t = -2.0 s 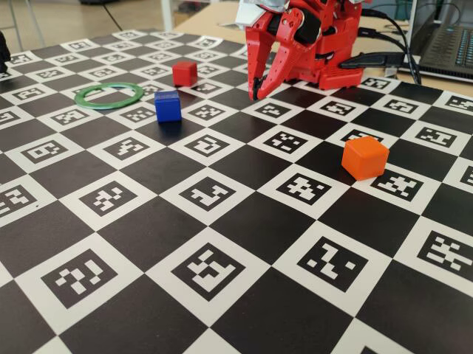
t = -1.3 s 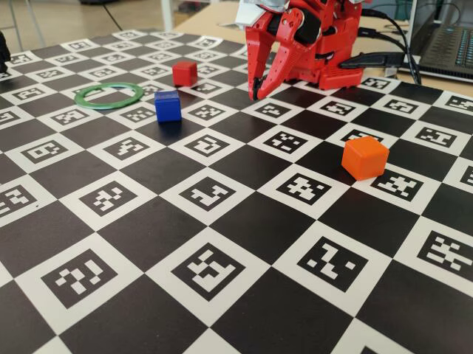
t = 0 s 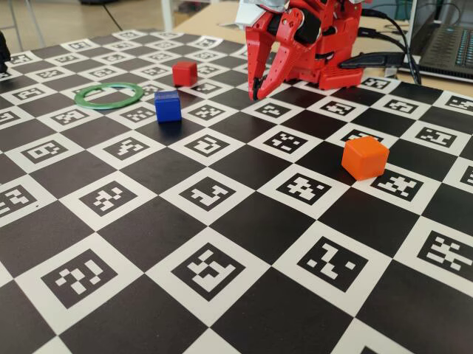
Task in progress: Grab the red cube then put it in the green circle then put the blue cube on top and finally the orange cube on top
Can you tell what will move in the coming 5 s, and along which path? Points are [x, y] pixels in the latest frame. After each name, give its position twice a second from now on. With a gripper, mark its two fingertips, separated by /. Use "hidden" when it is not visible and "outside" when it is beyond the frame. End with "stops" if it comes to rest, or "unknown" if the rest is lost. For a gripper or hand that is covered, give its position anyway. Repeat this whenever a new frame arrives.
red robot gripper: [260, 98]/[253, 100] [260, 98]/[253, 100] [261, 99]/[254, 100] [258, 92]/[252, 93] [254, 83]/[250, 84] outside outside outside [168, 20]/[202, 15] [168, 60]/[201, 51] [165, 79]/[199, 69]

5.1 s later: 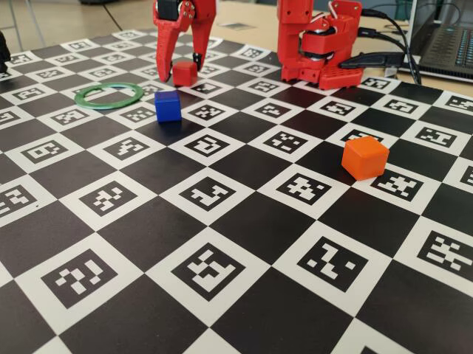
red cube: [185, 74] [185, 74] [185, 74] [185, 74] [186, 74] [180, 62] [147, 14] [112, 5] [109, 24] [107, 42] [110, 59]
red robot gripper: [164, 82]/[198, 72] [163, 83]/[194, 72] [170, 88]/[193, 74] [173, 90]/[193, 75] [181, 87]/[192, 76] [173, 75]/[187, 65] [136, 27]/[158, 19] [96, 16]/[126, 12] [93, 36]/[124, 31] [92, 56]/[123, 50] [96, 73]/[126, 67]

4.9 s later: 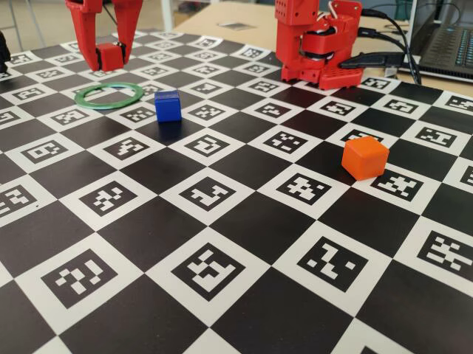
red cube: [109, 57] [113, 69] [113, 81] [112, 83] stops
red robot gripper: [95, 71]/[125, 64] [100, 84]/[128, 76] [101, 96]/[129, 87] [101, 98]/[128, 89] [99, 98]/[126, 89] [99, 98]/[126, 89] [87, 100]/[126, 89] [73, 88]/[121, 79] outside outside outside

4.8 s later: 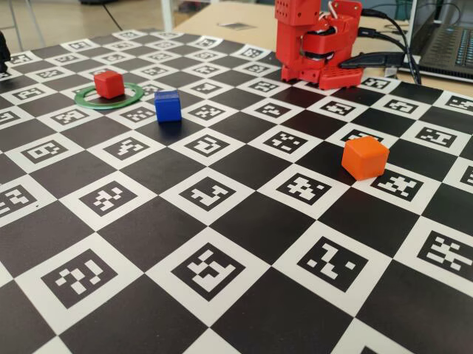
red robot gripper: outside outside [144, 37]/[200, 28] [137, 85]/[192, 71] [134, 103]/[190, 89] [132, 112]/[189, 97] [131, 120]/[188, 105] [130, 120]/[190, 108] [128, 119]/[191, 110] [126, 118]/[191, 112] [123, 116]/[188, 113]

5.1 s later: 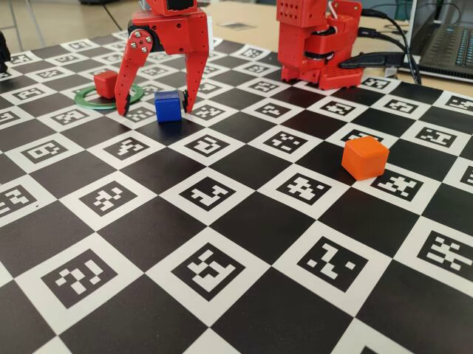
blue cube: [168, 106] [168, 106] [168, 106] [167, 106] [165, 102] [149, 65] [129, 17] [118, 10] [111, 26] [103, 42] [98, 47]
red robot gripper: [122, 116]/[188, 113] [124, 116]/[188, 113] [126, 116]/[189, 114] [133, 117]/[185, 114] [144, 114]/[182, 111] [131, 77]/[166, 74] [109, 23]/[146, 20] [99, 15]/[134, 11] [94, 36]/[125, 30] [89, 57]/[116, 49] [83, 62]/[111, 53]

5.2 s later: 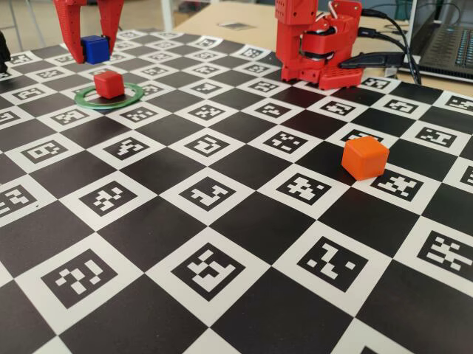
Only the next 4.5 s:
blue cube: [95, 49] [103, 56] [109, 62] stops
red robot gripper: [81, 63]/[109, 55] [89, 71]/[116, 63] [95, 77]/[121, 68] [94, 79]/[120, 69] [81, 81]/[121, 69] outside outside outside outside outside

